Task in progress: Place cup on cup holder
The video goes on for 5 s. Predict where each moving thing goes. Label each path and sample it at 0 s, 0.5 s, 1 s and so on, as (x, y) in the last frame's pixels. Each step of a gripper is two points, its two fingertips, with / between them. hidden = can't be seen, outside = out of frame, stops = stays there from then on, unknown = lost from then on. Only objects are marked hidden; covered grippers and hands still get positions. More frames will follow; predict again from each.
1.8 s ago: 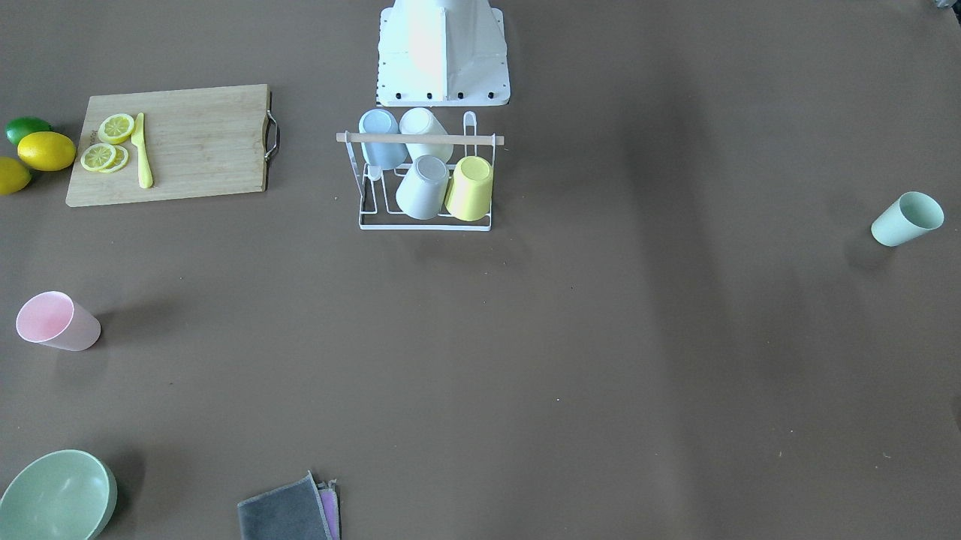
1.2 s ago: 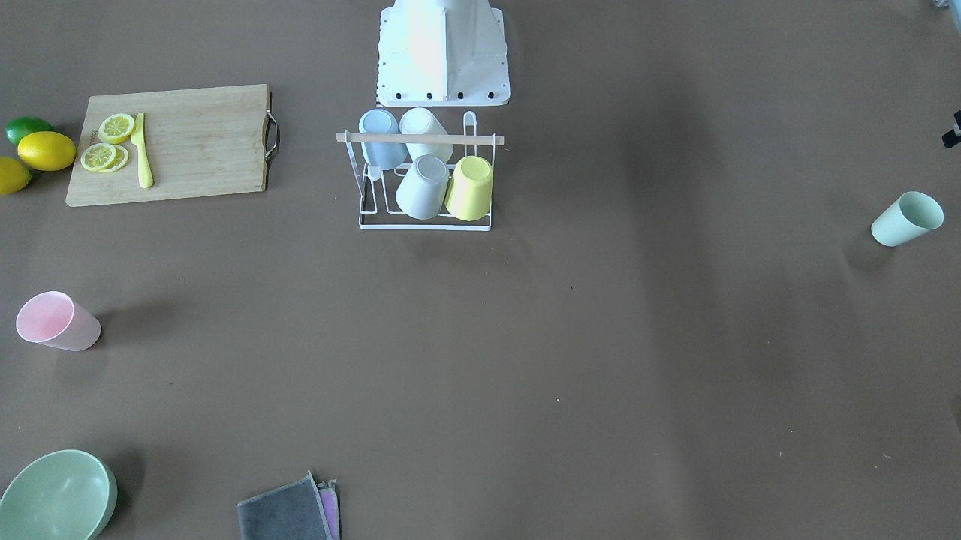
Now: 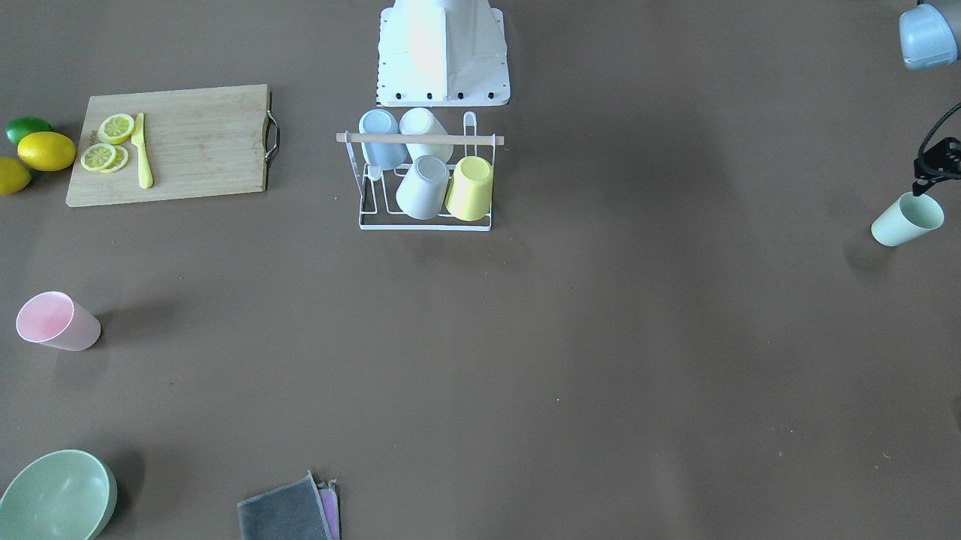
robot's left gripper: outside/(918, 191) (955, 222)/(884, 206) (942, 229)/(877, 206) (927, 240)/(877, 208) (916, 243)/(881, 203) (903, 240)/(877, 199) (890, 241)/(869, 201) (905, 233)/(884, 194) (908, 236)/(888, 197) (912, 234)/(893, 195) (917, 231)/(898, 193)
robot's right gripper: outside outside outside outside outside outside (23, 243)/outside (50, 265)/outside (82, 294)/(19, 341) (109, 282)/(61, 332) (99, 291)/(60, 344)

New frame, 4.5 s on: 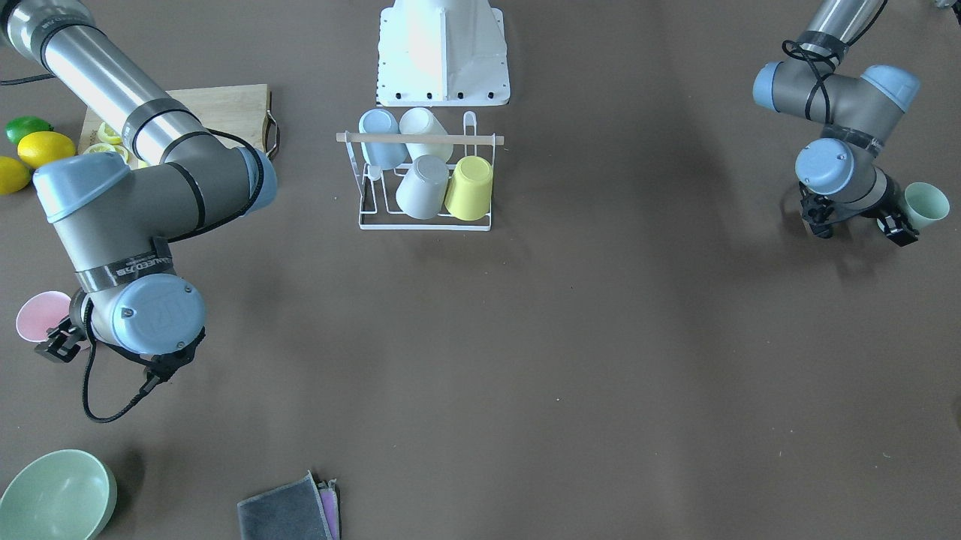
mint green cup: (914, 208) (918, 205) (923, 202) (929, 198) (938, 198) (937, 210) (930, 228) (911, 237) (876, 238) (834, 227) (768, 185)
pink cup: (57, 321) (57, 321) (57, 321) (57, 321) (57, 321) (57, 321) (57, 321) (55, 321) (50, 322) (57, 325) (98, 334)
robot's left gripper: (912, 234)/(893, 195) (917, 231)/(898, 193) (926, 227)/(907, 188) (931, 223)/(913, 185) (937, 220)/(922, 192) (946, 234)/(927, 206) (940, 263)/(916, 235) (929, 263)/(901, 237) (909, 263)/(866, 243) (850, 262)/(809, 239) (789, 247)/(753, 219)
robot's right gripper: (109, 282)/(61, 332) (99, 291)/(60, 344) (95, 287)/(56, 339) (103, 292)/(70, 343) (98, 292)/(67, 345) (83, 292)/(53, 345) (75, 292)/(46, 345) (69, 294)/(42, 344) (63, 299)/(41, 341) (62, 300)/(38, 342) (96, 301)/(68, 343)

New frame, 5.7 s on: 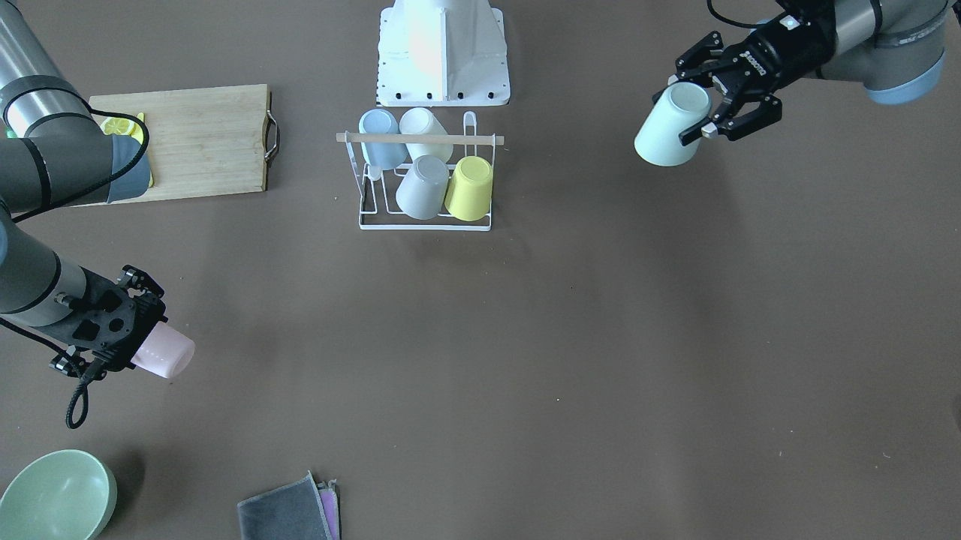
mint green cup: (673, 125) (576, 97) (500, 87) (480, 100) (476, 104) (472, 109) (472, 117) (473, 125) stops
pink cup: (156, 347) (202, 331) (262, 306) (315, 266) (339, 227) (363, 189) (368, 173) (368, 162) (368, 159) (370, 170) (371, 182)
robot's left gripper: (680, 140)/(655, 107) (573, 96)/(558, 60) (497, 98)/(486, 64) (471, 113)/(464, 81) (466, 116)/(460, 85) (465, 121)/(459, 90) (468, 125)/(461, 84) (478, 127)/(467, 85) (552, 171)/(530, 129) (676, 236)/(635, 201) (821, 249)/(762, 227)
robot's right gripper: (163, 321)/(134, 361) (216, 318)/(187, 363) (274, 288)/(249, 335) (354, 249)/(334, 291) (372, 209)/(354, 249) (383, 174)/(366, 212) (386, 153)/(370, 190) (388, 144)/(373, 179) (382, 143)/(366, 179) (380, 145)/(364, 181) (375, 143)/(356, 186)

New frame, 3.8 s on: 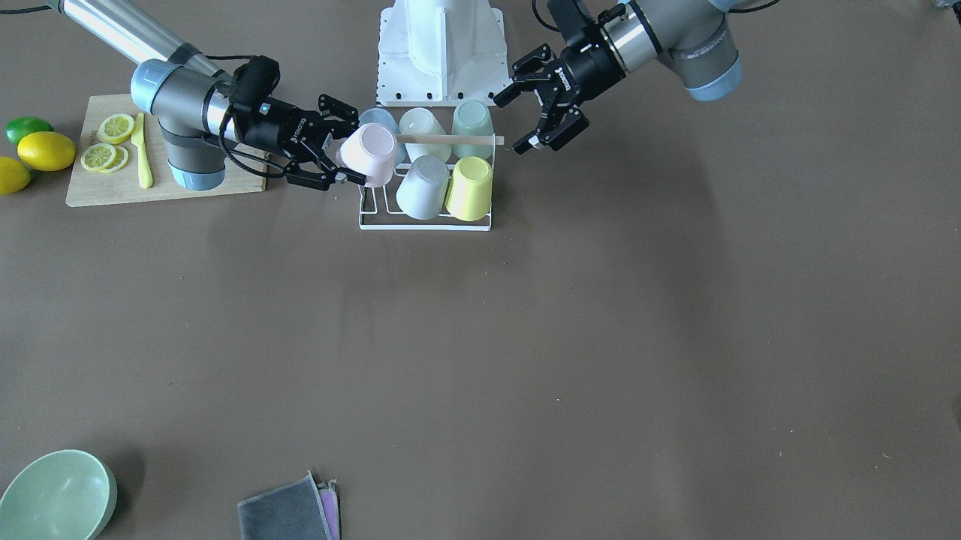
pink cup: (368, 154) (369, 166) (371, 177) (372, 189) stops
robot's left gripper: (515, 148)/(498, 106) (628, 216)/(594, 177) (774, 250)/(720, 223) (872, 239)/(810, 222) (936, 216)/(876, 208) outside/(940, 183) outside outside outside outside outside
robot's right gripper: (383, 143)/(368, 179) (380, 145)/(365, 180) (377, 145)/(360, 183) (369, 143)/(347, 192) (332, 159)/(308, 209) (229, 185)/(205, 239) (102, 226)/(61, 276) outside outside outside outside

